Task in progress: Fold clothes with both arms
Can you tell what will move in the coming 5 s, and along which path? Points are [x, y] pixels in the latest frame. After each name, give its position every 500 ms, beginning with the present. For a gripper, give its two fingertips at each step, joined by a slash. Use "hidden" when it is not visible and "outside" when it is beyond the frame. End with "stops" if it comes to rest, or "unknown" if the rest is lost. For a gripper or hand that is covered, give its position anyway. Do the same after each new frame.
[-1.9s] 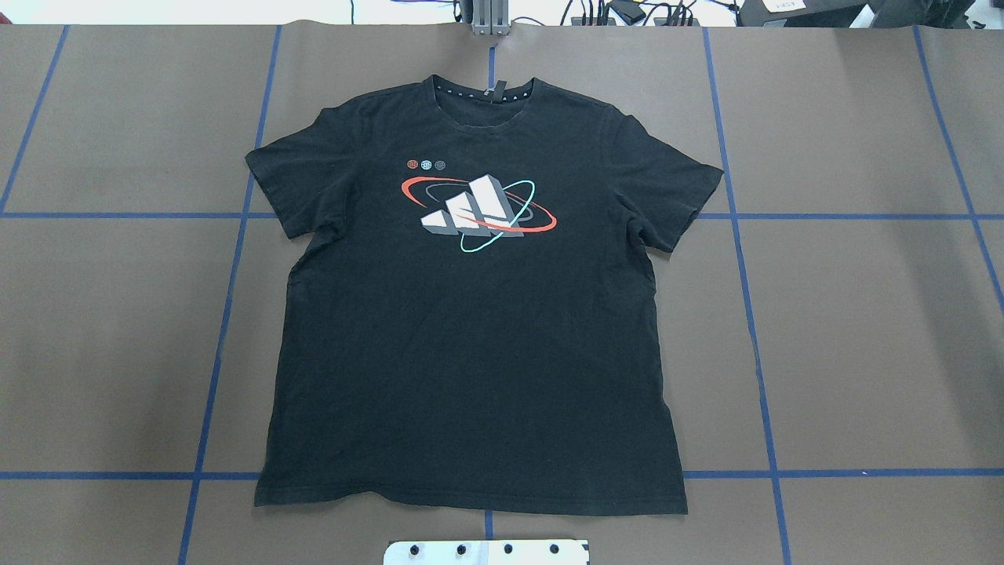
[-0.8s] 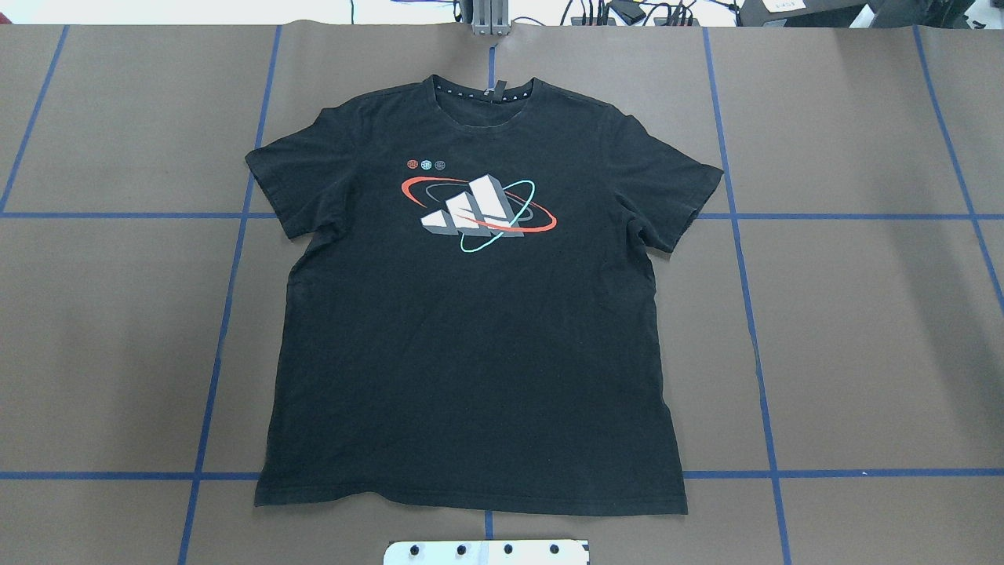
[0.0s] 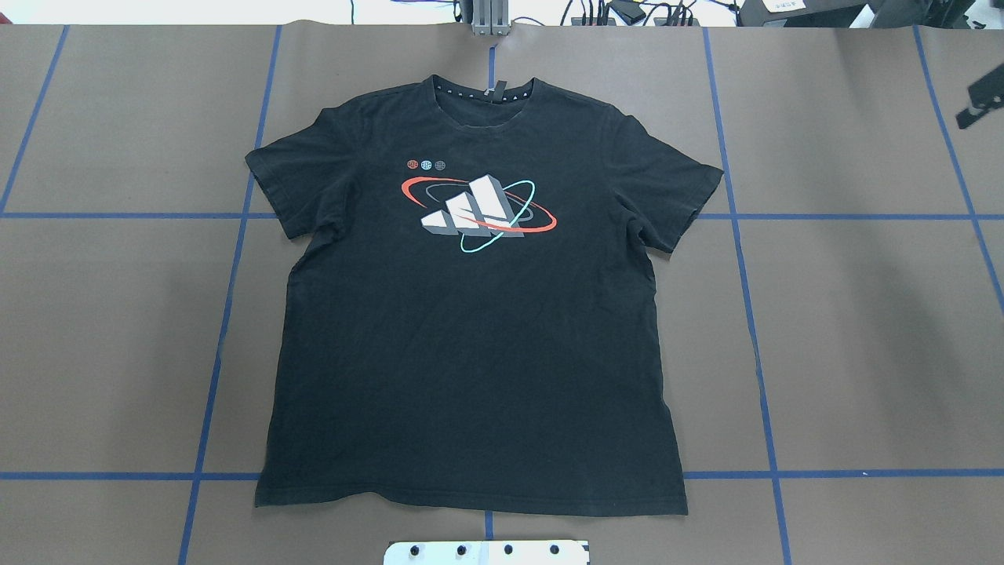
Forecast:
robot's left gripper: outside [1, 81]/[55, 94] [57, 96]/[108, 101] [66, 87]/[117, 87] [69, 83]/[120, 82] stops
robot's right gripper: [960, 126]/outside [883, 121]/[938, 118] [818, 120]/[868, 116] [742, 117]/[790, 110] [707, 144]/[750, 133] [699, 161]/[736, 150] [699, 172]/[733, 162] [698, 177]/[731, 168] [698, 181]/[726, 173] [701, 183]/[722, 177] [708, 181]/[713, 179]

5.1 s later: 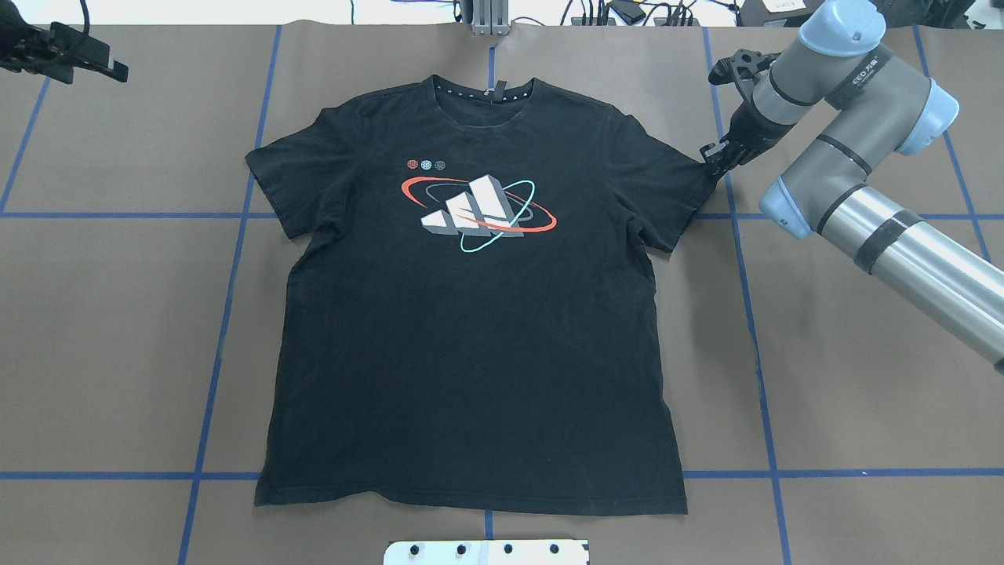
robot's left gripper: [73, 77]/[124, 76] [73, 76]/[124, 75] [71, 75]/[122, 74] [70, 75]/[121, 73] [69, 75]/[120, 73] [68, 74]/[120, 72] [68, 73]/[119, 71] [70, 74]/[121, 72] [109, 78]/[158, 75] [202, 109]/[250, 105] [229, 128]/[274, 125]
robot's right gripper: [709, 179]/[710, 179] [690, 161]/[691, 161] [651, 140]/[651, 140] [578, 144]/[578, 144] [550, 134]/[551, 134] [530, 135]/[530, 135] [520, 143]/[522, 143] [494, 124]/[538, 119] [484, 88]/[540, 92] [493, 88]/[550, 95] [491, 87]/[547, 96]

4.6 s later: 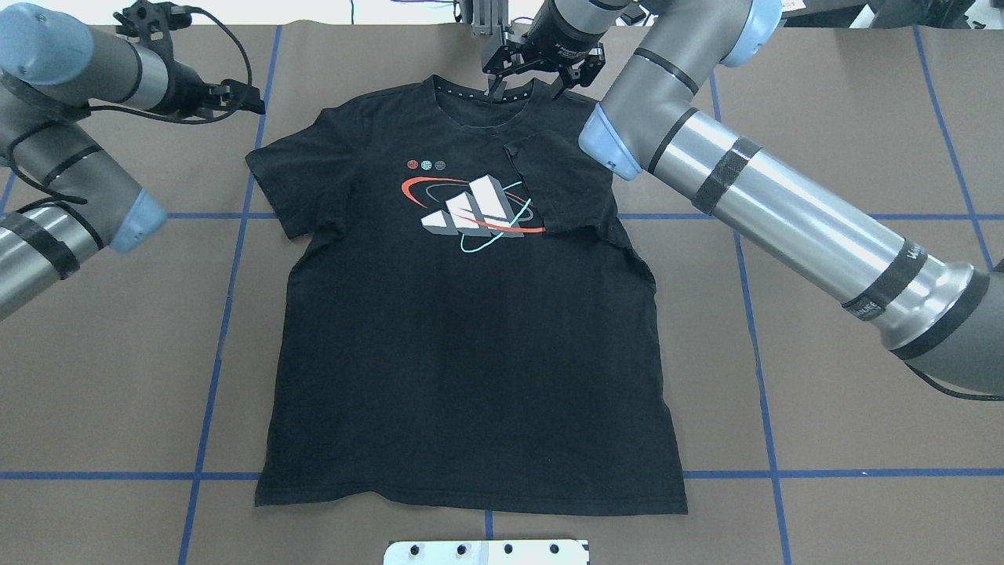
robot's left gripper: [211, 112]/[258, 109] [229, 131]/[274, 128] [232, 138]/[275, 136] [238, 144]/[275, 142] [241, 150]/[275, 149] [243, 152]/[273, 151] [246, 152]/[271, 152] [249, 152]/[270, 152] [259, 151]/[262, 151] [263, 149]/[263, 149] [277, 138]/[277, 138]

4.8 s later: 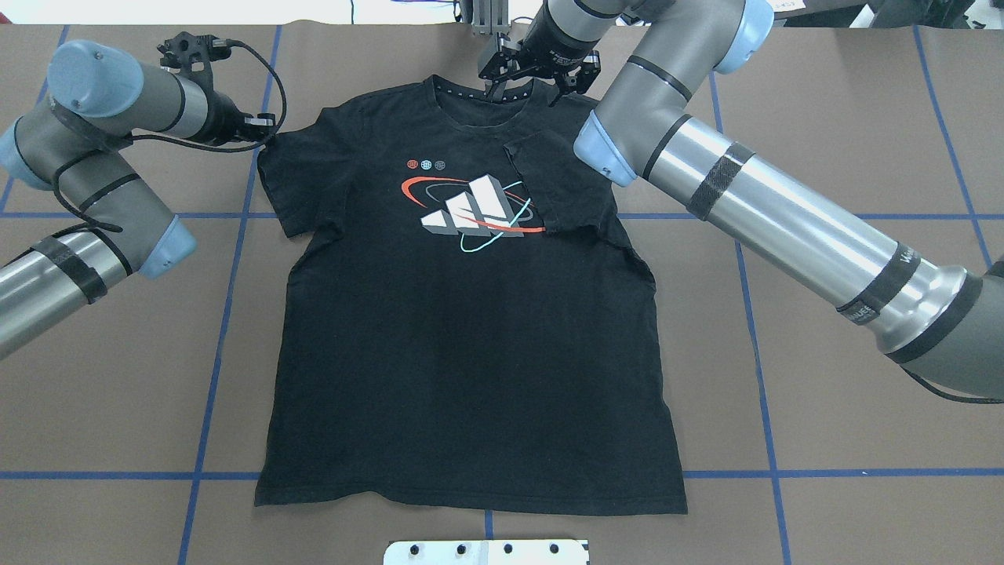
robot's left gripper: [272, 140]/[273, 140] [307, 144]/[307, 144] [384, 141]/[384, 141] [415, 132]/[415, 132] [424, 126]/[425, 126] [430, 119]/[430, 118] [437, 111]/[437, 111] [440, 109]/[441, 108] [428, 116]/[463, 97] [399, 140]/[445, 115] [316, 182]/[364, 158]
robot's right gripper: [490, 94]/[546, 102] [491, 94]/[547, 103] [492, 93]/[548, 102] [496, 90]/[552, 98] [531, 95]/[585, 102] [575, 101]/[627, 105] [591, 99]/[642, 103] [593, 99]/[644, 103] [592, 100]/[642, 105] [600, 115]/[651, 124] [632, 152]/[682, 166]

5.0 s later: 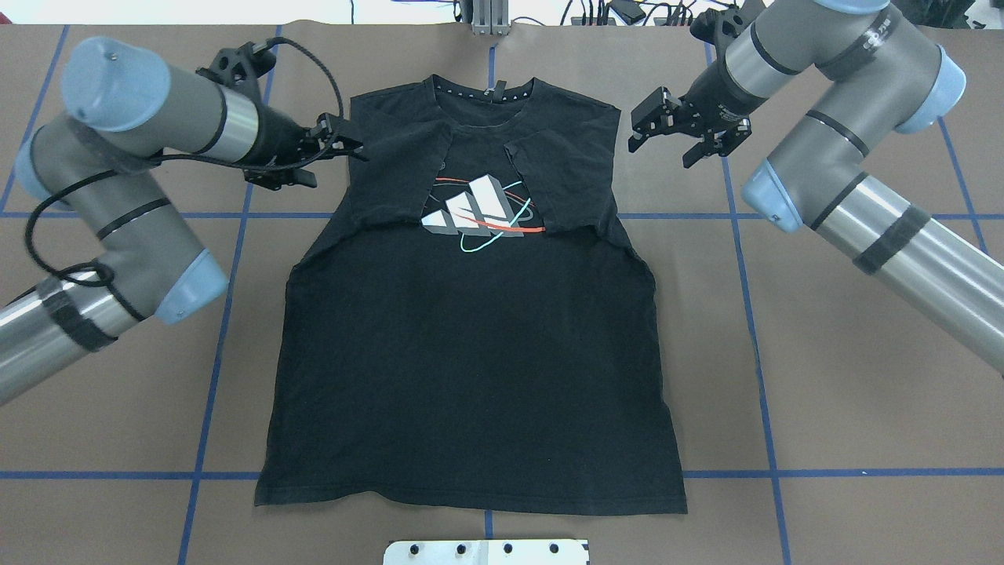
robot's left gripper: [318, 180]/[366, 157] [249, 213]/[300, 194] [238, 205]/[290, 186] [238, 202]/[290, 184] [236, 201]/[288, 183] [233, 199]/[286, 181] stops
robot's right gripper: [632, 150]/[682, 164] [655, 231]/[706, 243] [647, 334]/[701, 348] [639, 408]/[697, 420] [638, 457]/[696, 466] [644, 475]/[699, 482] [646, 491]/[690, 496] [652, 496]/[688, 500] [659, 498]/[691, 501] [664, 501]/[688, 504] [664, 506]/[687, 508]

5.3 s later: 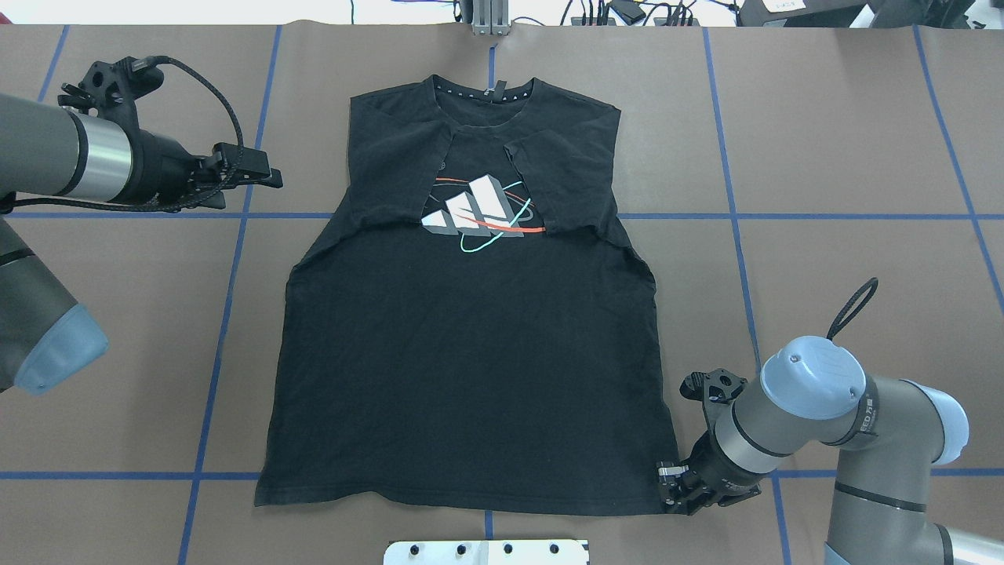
robot's left gripper: [226, 200]/[279, 181] [226, 201]/[279, 182] [221, 204]/[274, 186] [203, 241]/[256, 223] [211, 347]/[266, 335] [243, 427]/[299, 413] [254, 470]/[311, 454] [249, 487]/[307, 471] [248, 495]/[306, 480] stops
robot's right gripper: [665, 507]/[685, 509] [674, 507]/[675, 508] [675, 495]/[676, 495] [675, 468]/[676, 468] [672, 469]/[673, 470] [669, 469]/[670, 469] [668, 465]/[669, 465] [667, 461]/[669, 461] [669, 458]/[671, 458] stops

